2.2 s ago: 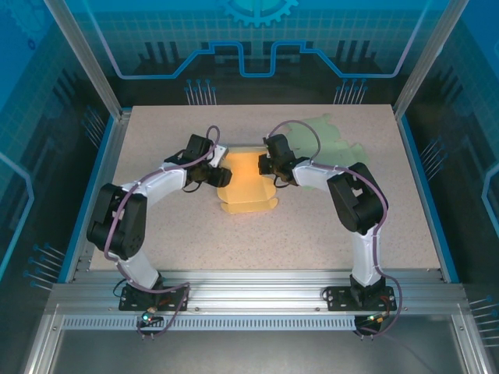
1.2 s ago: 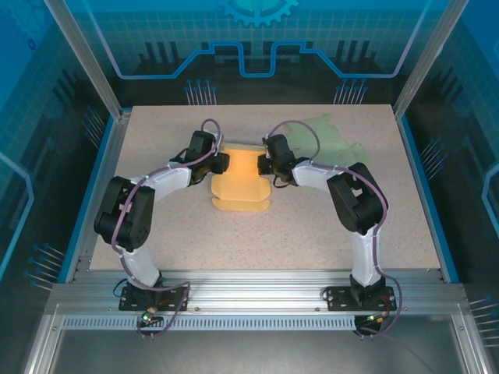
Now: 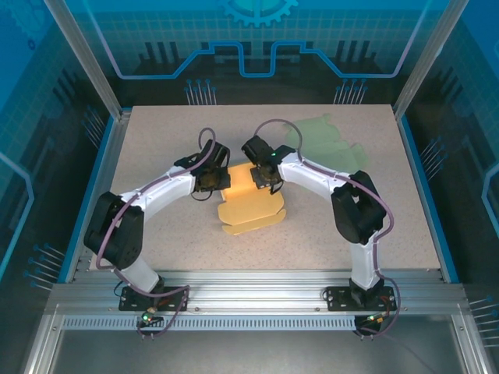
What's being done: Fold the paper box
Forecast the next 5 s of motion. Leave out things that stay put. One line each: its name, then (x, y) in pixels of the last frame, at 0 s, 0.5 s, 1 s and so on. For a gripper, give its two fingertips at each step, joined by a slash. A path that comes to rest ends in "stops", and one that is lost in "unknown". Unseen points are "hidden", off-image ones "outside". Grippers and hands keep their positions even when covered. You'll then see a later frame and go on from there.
orange paper box: (249, 199) (251, 205) (252, 202) (251, 196) (253, 195) (252, 193) (239, 188) (239, 188) (243, 188) (275, 192) (284, 192)
robot's left gripper: (219, 182)/(222, 181) (220, 196)/(224, 195) (220, 192)/(222, 192) (218, 192)/(222, 191) (210, 188)/(224, 187) (201, 182)/(220, 177) (191, 186)/(207, 179) (186, 184)/(197, 179) (199, 189)/(208, 186) (240, 216)/(251, 215) (243, 176)/(257, 180)
robot's right gripper: (266, 179)/(269, 178) (268, 188)/(270, 187) (267, 190)/(269, 190) (268, 188)/(269, 187) (268, 188)/(271, 187) (267, 190)/(270, 186) (250, 181)/(260, 170) (242, 157)/(256, 144) (282, 154)/(303, 145) (312, 162)/(337, 161) (321, 172)/(349, 174)

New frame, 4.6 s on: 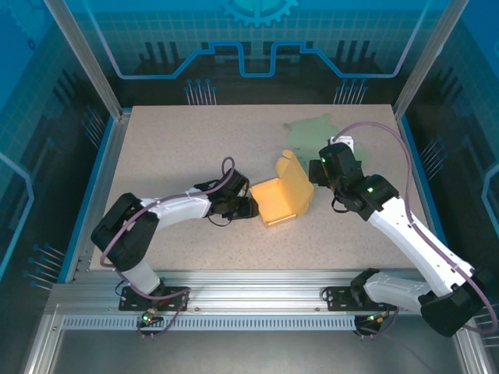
orange paper box: (284, 192) (284, 192) (283, 191) (281, 182) (274, 164) (261, 168) (248, 171) stops
robot's left gripper: (243, 214)/(254, 212) (251, 171)/(264, 178) (252, 177)/(261, 185) (253, 182)/(256, 185) (244, 177)/(245, 177) (236, 179)/(238, 180) (222, 186)/(230, 190) (229, 175)/(239, 179) (196, 163)/(220, 165) (198, 167)/(214, 165) (206, 165)/(218, 164)
robot's right gripper: (318, 165)/(345, 165) (321, 175)/(350, 177) (326, 174)/(355, 178) (324, 173)/(353, 177) (324, 173)/(353, 177) (320, 172)/(348, 176) (315, 173)/(344, 175) (313, 173)/(342, 175) (284, 163)/(307, 158) (265, 155)/(281, 149) (262, 151)/(275, 146)

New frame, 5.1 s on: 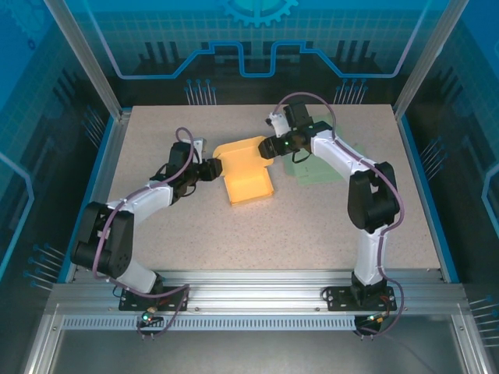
orange paper box: (246, 170) (246, 170) (247, 169) (250, 167) (250, 163) (250, 161) (251, 167) (248, 177) (246, 186) (246, 191) (248, 191)
robot's left gripper: (206, 164)/(218, 164) (211, 160)/(220, 160) (220, 160)/(223, 161) (225, 160)/(226, 160) (227, 148)/(228, 148) (229, 152)/(231, 152) (228, 162)/(234, 161) (227, 175)/(239, 174) (213, 178)/(236, 177) (201, 160)/(228, 157) (233, 174)/(249, 173)
robot's right gripper: (262, 151)/(275, 147) (262, 151)/(270, 148) (265, 151)/(267, 150) (268, 154)/(269, 153) (267, 141)/(268, 141) (269, 150)/(269, 150) (269, 161)/(270, 161) (270, 170)/(270, 170) (265, 178)/(266, 178) (266, 186)/(268, 186) (267, 196)/(273, 193)

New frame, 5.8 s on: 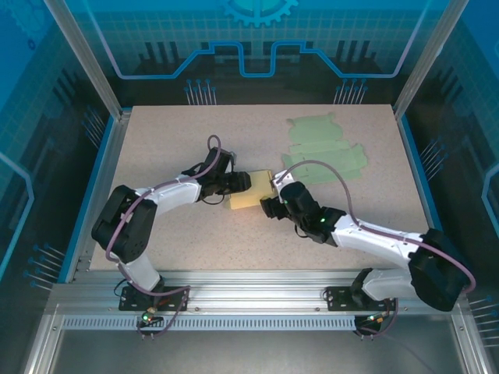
orange paper box: (251, 189) (252, 189) (252, 189) (253, 189) (244, 185) (242, 180) (240, 174) (244, 173) (249, 173) (254, 174) (257, 176)
robot's left gripper: (236, 185)/(248, 183) (236, 186)/(248, 183) (229, 176)/(244, 172) (223, 189)/(237, 186) (220, 181)/(224, 179) (220, 177)/(222, 176) (217, 173)/(218, 173) (216, 174)/(220, 171) (207, 168)/(227, 165) (239, 175)/(256, 198) (241, 175)/(250, 188)
robot's right gripper: (266, 197)/(286, 188) (264, 181)/(283, 177) (263, 185)/(277, 185) (263, 186)/(273, 186) (263, 186)/(275, 187) (257, 180)/(268, 184) (254, 174)/(263, 179) (253, 170)/(258, 174) (259, 168)/(263, 173) (269, 170)/(274, 176) (270, 172)/(276, 180)

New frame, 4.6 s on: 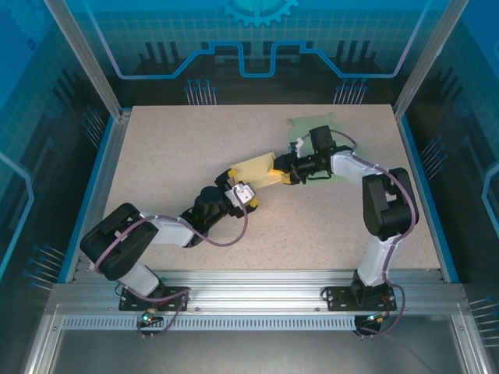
orange paper box: (255, 174) (258, 177) (260, 179) (260, 179) (259, 179) (257, 177) (254, 175) (250, 172) (245, 169) (245, 170) (247, 173)
robot's left gripper: (237, 174)/(254, 196) (241, 175)/(249, 187) (244, 181)/(249, 191) (246, 182)/(257, 204) (250, 176)/(259, 192) (250, 174)/(255, 183) (248, 179)/(253, 191) (242, 181)/(245, 185) (240, 178)/(242, 181) (240, 178)/(242, 182) (233, 172)/(245, 194)
robot's right gripper: (269, 171)/(274, 177) (270, 173)/(276, 181) (275, 170)/(282, 181) (273, 172)/(282, 183) (269, 172)/(278, 184) (270, 173)/(278, 185) (270, 178)/(281, 188) (268, 177)/(278, 187) (262, 169)/(272, 180) (254, 163)/(261, 173) (255, 169)/(259, 174)

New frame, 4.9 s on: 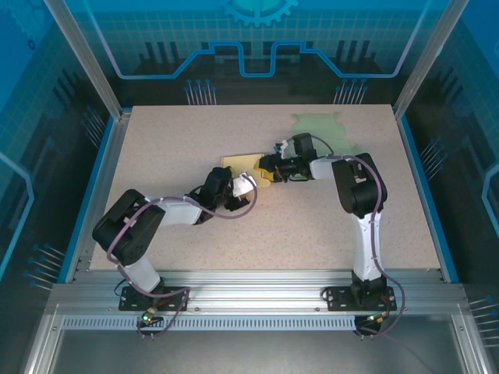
orange paper box: (246, 172) (253, 178) (252, 182) (248, 182) (244, 182) (245, 187) stops
robot's left gripper: (234, 174)/(245, 194) (236, 174)/(245, 198) (237, 182)/(241, 194) (241, 183)/(243, 192) (235, 181)/(238, 190) (238, 189)/(241, 197) (238, 188)/(242, 200) (239, 184)/(243, 196) stops
robot's right gripper: (255, 169)/(259, 174) (258, 174)/(263, 181) (262, 180)/(267, 188) (265, 175)/(273, 189) (291, 167)/(302, 177) (281, 164)/(293, 163) (269, 167)/(279, 165) (266, 170)/(272, 168) (265, 165)/(272, 163) (266, 168)/(274, 164) (268, 170)/(273, 168)

